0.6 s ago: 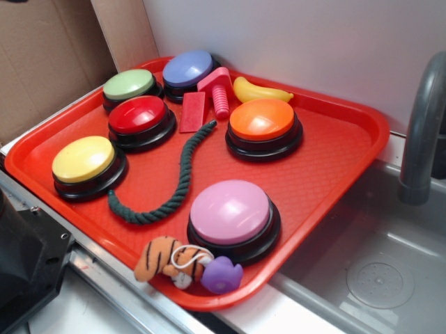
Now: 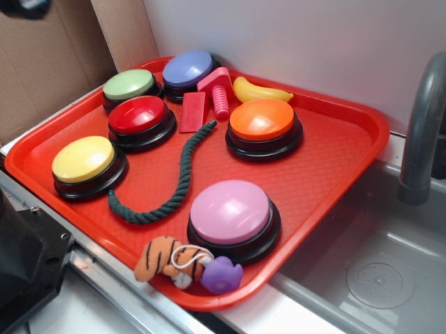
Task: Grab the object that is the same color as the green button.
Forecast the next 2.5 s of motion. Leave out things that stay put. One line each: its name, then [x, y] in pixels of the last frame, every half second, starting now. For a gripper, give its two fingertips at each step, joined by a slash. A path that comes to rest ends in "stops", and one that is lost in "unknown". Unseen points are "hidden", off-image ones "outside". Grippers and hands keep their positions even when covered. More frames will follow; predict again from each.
dark green rope: [180, 186] [180, 186] [180, 186] [180, 186] [177, 188] [167, 189]
robot's right gripper: [4, 12]/[41, 17] [66, 78]/[119, 71] [130, 131]/[186, 125] [155, 167]/[210, 161] [164, 177]/[208, 171] [168, 175]/[189, 172]

